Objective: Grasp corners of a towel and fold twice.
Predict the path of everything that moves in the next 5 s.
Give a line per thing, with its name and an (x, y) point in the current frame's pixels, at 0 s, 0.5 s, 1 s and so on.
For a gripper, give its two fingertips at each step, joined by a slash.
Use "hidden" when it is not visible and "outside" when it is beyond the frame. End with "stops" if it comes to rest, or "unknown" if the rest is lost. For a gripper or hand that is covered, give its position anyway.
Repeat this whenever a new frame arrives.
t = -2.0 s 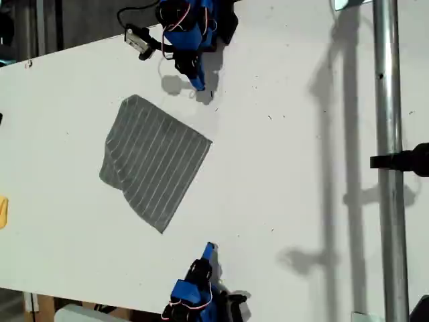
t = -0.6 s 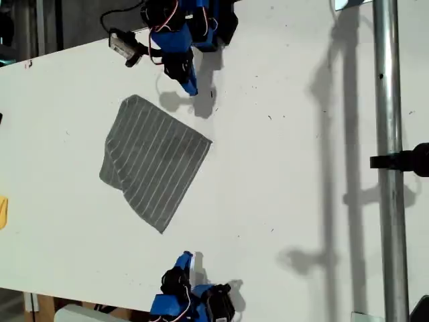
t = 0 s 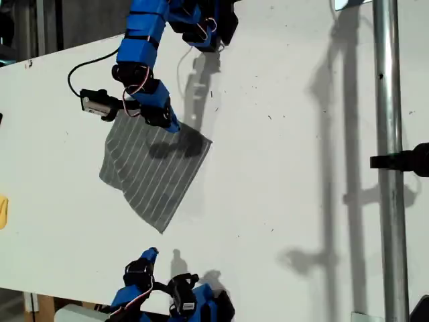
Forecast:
robot's left gripper: (154, 245)/(154, 245) (144, 241)/(144, 241) (146, 239)/(146, 239) (146, 240)/(146, 240) (144, 240)/(144, 240) (144, 240)/(144, 240) (146, 241)/(146, 241) (149, 241)/(149, 241) (149, 232)/(144, 253) (163, 223)/(158, 241) (165, 222)/(161, 237)
robot's right gripper: (173, 125)/(173, 125) (170, 133)/(170, 142) (173, 128)/(178, 151) (189, 132)/(194, 148) (194, 131)/(194, 132) (188, 127)/(192, 140) (194, 134)/(196, 138) (194, 135)/(194, 136) stops

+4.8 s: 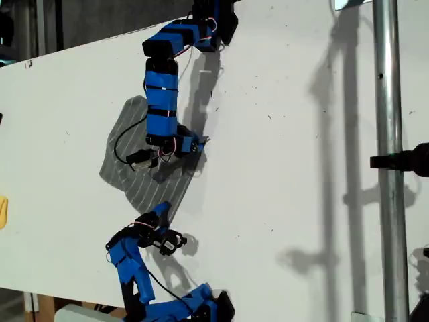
grey striped towel: (151, 160) (151, 162) (173, 165) (193, 168) (198, 169) (183, 166) (178, 166) stops
robot's left gripper: (165, 222)/(161, 240) (164, 219)/(164, 219) (179, 216)/(179, 217) (226, 226)/(225, 227) (221, 223)/(220, 223) (168, 208)/(168, 208) (142, 208)/(142, 208) (154, 208)/(154, 209) (174, 209)/(174, 210) (169, 215)/(165, 224) (165, 235)/(163, 244)
robot's right gripper: (197, 138)/(197, 138) (196, 137)/(196, 137) (204, 134)/(204, 135) (241, 122)/(242, 122) (228, 113)/(228, 113) (179, 106)/(179, 107) (145, 101)/(145, 101) (169, 105)/(169, 105) (190, 105)/(190, 105) (187, 106)/(187, 107) (183, 85)/(184, 103)

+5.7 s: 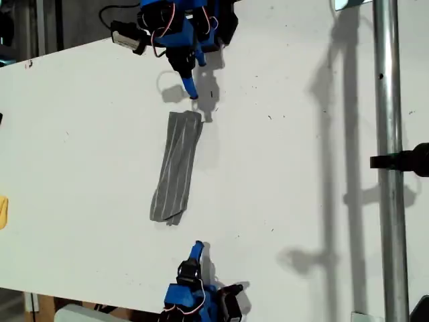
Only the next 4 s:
grey striped towel: (176, 168) (176, 168) (176, 169) (178, 160) (185, 134) (188, 125) (187, 135) (186, 139) (186, 139)
robot's right gripper: (201, 63)/(195, 89) (202, 68)/(194, 95) (192, 96)/(184, 119) (187, 116)/(181, 129) (181, 88)/(181, 88) (178, 107)/(177, 107) (179, 137)/(178, 143) (141, 131)/(139, 137) (192, 84)/(192, 84)

